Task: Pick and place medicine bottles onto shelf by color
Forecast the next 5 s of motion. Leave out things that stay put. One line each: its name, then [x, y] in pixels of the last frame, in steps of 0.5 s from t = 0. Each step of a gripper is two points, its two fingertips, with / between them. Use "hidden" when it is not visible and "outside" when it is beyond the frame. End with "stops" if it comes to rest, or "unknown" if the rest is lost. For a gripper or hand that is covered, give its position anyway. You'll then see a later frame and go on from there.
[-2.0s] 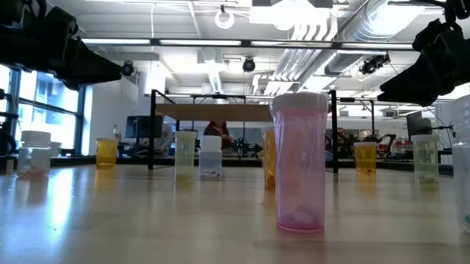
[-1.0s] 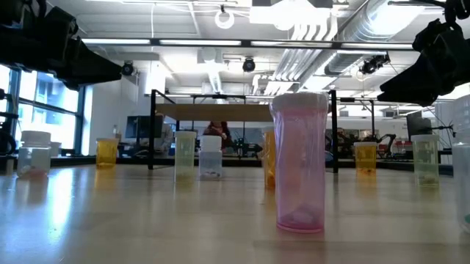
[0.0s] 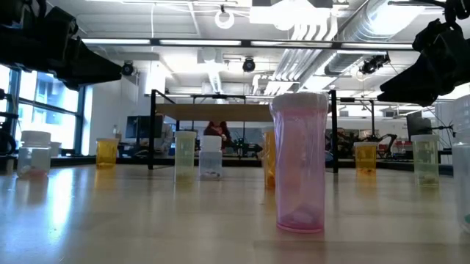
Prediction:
robot's left gripper: [122, 77]/[122, 71] [122, 77]/[122, 69] [122, 77]/[121, 65] [123, 34]/[115, 17] [130, 16]/outside [109, 79]/[110, 66] [72, 109]/[83, 98] [48, 123]/[61, 117] [32, 133]/[45, 131] [29, 143]/[42, 144] [31, 146]/[38, 147]

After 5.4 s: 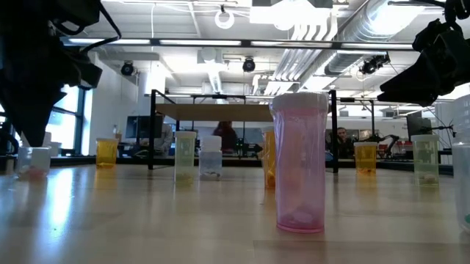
clear bottle with white cap: [34, 155] [114, 101] [151, 70] [188, 40] [191, 71] [191, 95] [190, 101] stops
robot's left gripper: [29, 145]/[34, 146] [115, 96]/[118, 91] [175, 49]/[179, 44] [182, 38]/[189, 34] [187, 72]/[194, 69] [185, 97]/[192, 95] [184, 99]/[192, 98] [183, 99]/[192, 98] [187, 98]/[197, 97] [197, 77]/[207, 73] [207, 57]/[213, 50]

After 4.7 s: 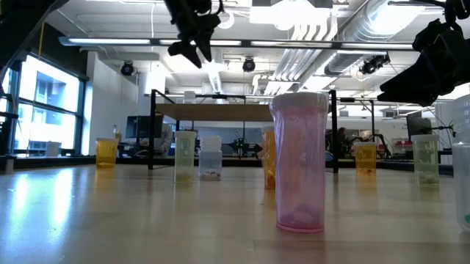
robot's left gripper: [201, 67]/[209, 62] [213, 57]/[219, 49] [222, 64]/[226, 55] [222, 65]/[223, 51] [208, 69]/[205, 49] [196, 63]/[192, 40] [209, 49]/[208, 25] [214, 50]/[215, 26] stops
robot's right gripper: [379, 91]/[377, 100] [379, 91]/[377, 100] [379, 91]/[377, 100] [379, 91]/[377, 100] [379, 91]/[377, 101] [378, 90]/[376, 99] [377, 88]/[375, 97] [375, 46]/[369, 60] [376, 51]/[368, 66] [386, 87]/[374, 99] [401, 86]/[385, 102]

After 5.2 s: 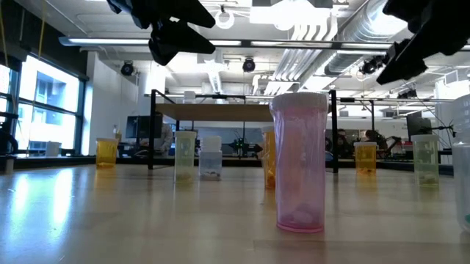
pale green pill bottle: [426, 160] [426, 160] [426, 160] [426, 160] [425, 160] [405, 143] [380, 121] [298, 41] [314, 40] [303, 69] [293, 87]
robot's left gripper: [214, 49]/[214, 27] [215, 49]/[214, 27] [215, 49]/[215, 27] [215, 49]/[215, 27] [215, 49]/[215, 27] [215, 50]/[215, 27] [214, 46]/[213, 23] [194, 68]/[192, 49] [192, 76]/[192, 59] stops
robot's right gripper: [396, 66]/[379, 83] [415, 110]/[399, 118] [419, 123]/[404, 128] [427, 144]/[411, 144] [421, 147]/[410, 147] [422, 147]/[415, 148] [378, 103]/[373, 107] [302, 31]/[303, 36] [314, 35]/[318, 37] [302, 65]/[307, 66] [286, 90]/[291, 91]

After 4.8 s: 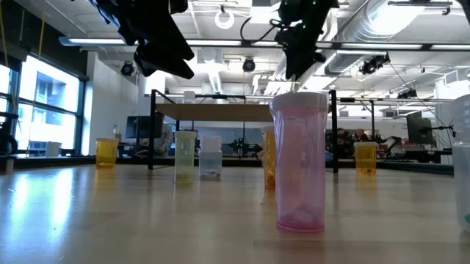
robot's left gripper: [192, 76]/[192, 60] [192, 76]/[192, 59] [192, 76]/[192, 60] [192, 76]/[192, 60] [193, 76]/[192, 61] [193, 76]/[191, 61] [198, 71]/[194, 57] [203, 53]/[194, 31] [222, 28]/outside [263, 48]/[244, 14] [289, 42]/outside
robot's right gripper: [288, 80]/[293, 82] [288, 96]/[292, 97] [289, 97]/[295, 98] [289, 92]/[296, 94] [300, 74]/[306, 76] [331, 47]/[333, 52] [352, 47]/[354, 54] [363, 63]/[363, 72] [347, 45]/[347, 52] [345, 49]/[346, 56] [345, 53]/[346, 59]

